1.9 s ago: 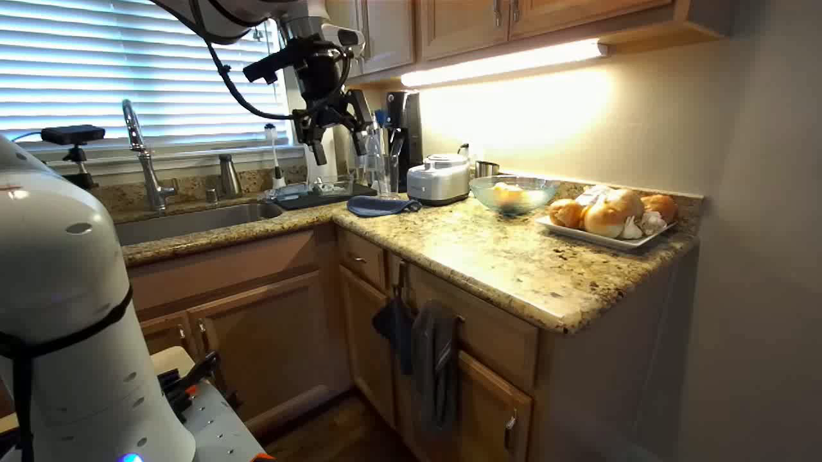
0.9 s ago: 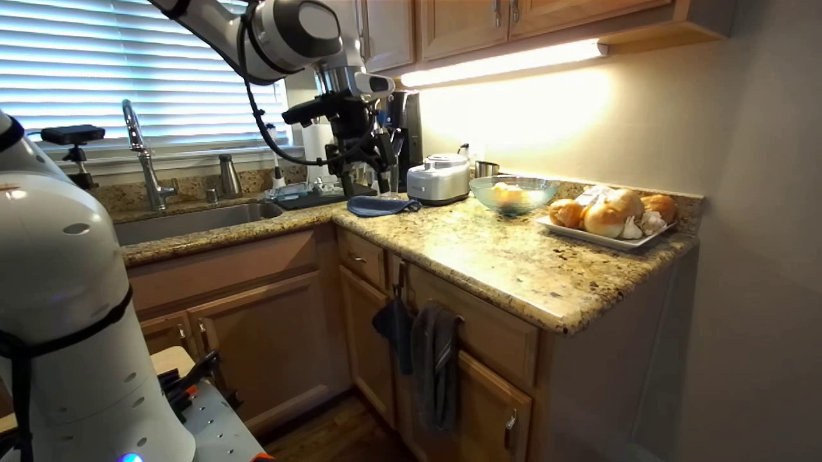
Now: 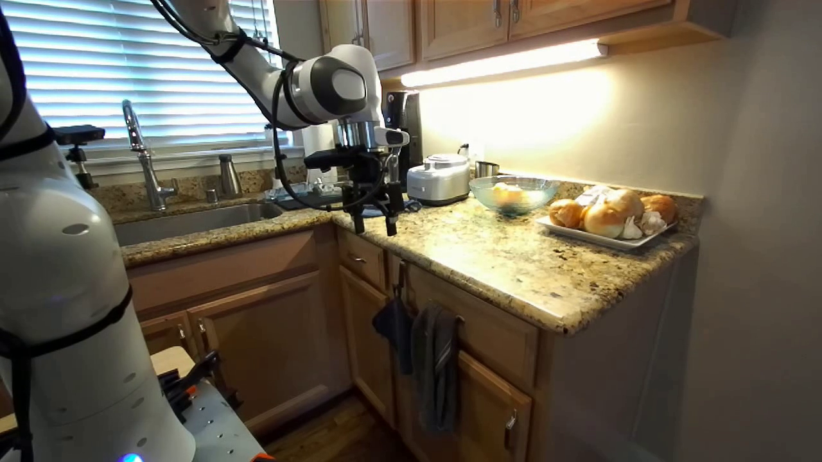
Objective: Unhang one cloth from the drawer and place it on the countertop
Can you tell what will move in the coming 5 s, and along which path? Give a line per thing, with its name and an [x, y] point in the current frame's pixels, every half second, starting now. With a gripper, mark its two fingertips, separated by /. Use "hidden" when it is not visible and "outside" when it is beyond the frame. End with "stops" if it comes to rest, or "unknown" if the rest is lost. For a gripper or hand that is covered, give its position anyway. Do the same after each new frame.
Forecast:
gripper: [393, 234]/[363, 232] [397, 256]/[370, 251] [399, 289]/[375, 278] [406, 309]/[384, 296] [407, 308]/[384, 295] [395, 314]/[372, 300] [391, 306]/[369, 292] [397, 301]/[375, 288] [402, 303]/[380, 291] [407, 310]/[386, 298] [406, 312]/[388, 302]

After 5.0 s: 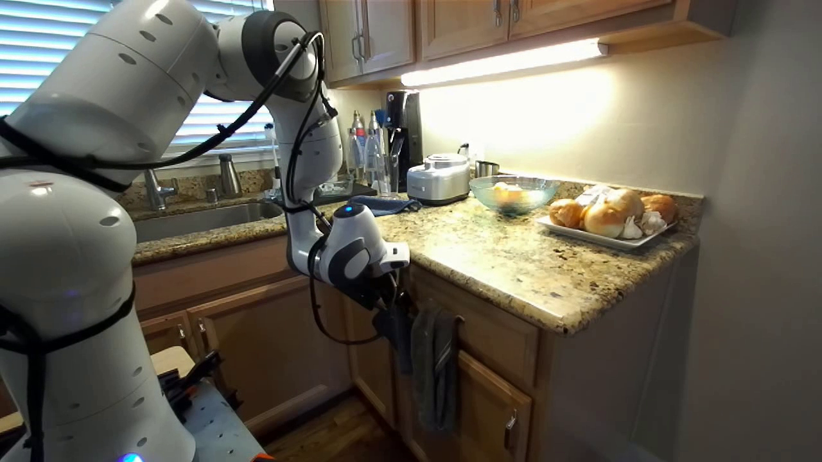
dark blue cloth: [397, 330] [399, 332] [399, 331] [395, 322] [385, 317] [371, 319] [363, 324] [374, 302] [390, 275] [405, 249] [423, 232]
gripper: [406, 312]/[388, 302] [402, 311]/[395, 306] [400, 307]/[397, 305] [393, 296]/[390, 295] [386, 288]/[383, 286] [371, 289]/[368, 287] [363, 292]/[360, 290] [371, 271]/[368, 270] [384, 241]/[381, 240] [411, 210]/[408, 210] [438, 199]/[434, 198]

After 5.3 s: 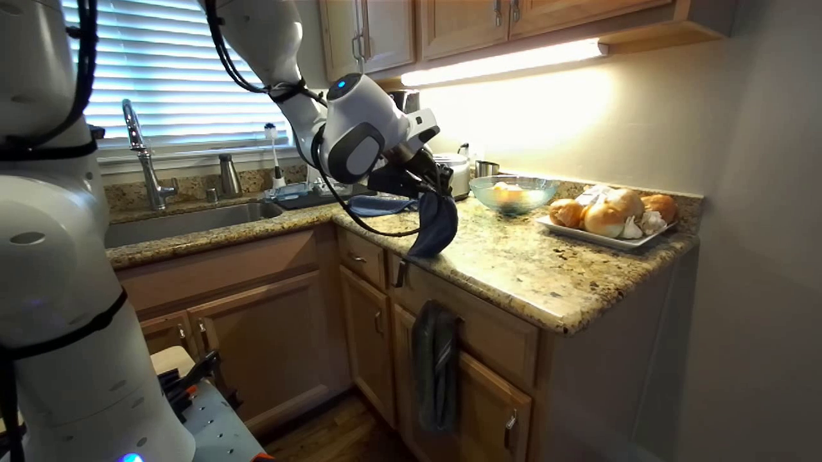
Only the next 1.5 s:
dark blue cloth: [435, 225] [443, 232] [448, 236] [452, 239]
gripper: [449, 191]/[445, 191] [452, 206]/[448, 205] [447, 220]/[430, 218] [438, 213]/[413, 211]

